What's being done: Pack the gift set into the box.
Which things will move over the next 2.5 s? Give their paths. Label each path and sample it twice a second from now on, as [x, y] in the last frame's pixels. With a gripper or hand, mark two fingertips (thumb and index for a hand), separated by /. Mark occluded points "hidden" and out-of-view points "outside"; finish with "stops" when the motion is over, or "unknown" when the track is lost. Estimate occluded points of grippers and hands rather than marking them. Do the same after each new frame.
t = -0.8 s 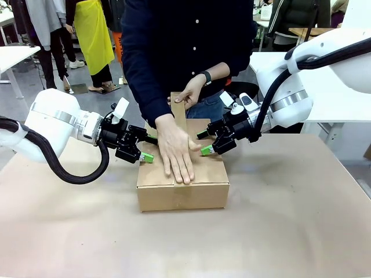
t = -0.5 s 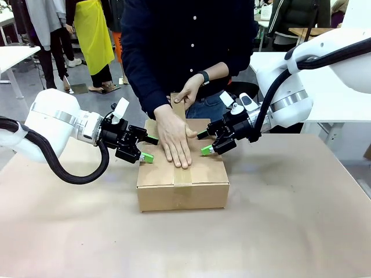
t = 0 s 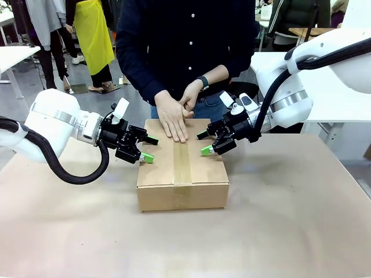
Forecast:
hand on the left: [193, 114]/[187, 139] [189, 106]/[185, 130] [183, 115]/[176, 130] [158, 122]/[152, 134] outside outside
hand on the right: [179, 104]/[177, 108] [180, 107]/[179, 113] [195, 118]/[198, 126] [206, 126]/[210, 135] [212, 130]/[216, 137] [213, 130]/[218, 137]
robot's left gripper: [154, 161]/[159, 143] [154, 161]/[159, 143] [154, 161]/[159, 143] [154, 161]/[159, 143] [131, 136]/[137, 116] [48, 117]/[49, 96]
robot's right gripper: [198, 139]/[201, 152] [198, 139]/[201, 152] [198, 139]/[201, 152] [198, 139]/[201, 152] [221, 115]/[225, 130] [301, 101]/[298, 117]

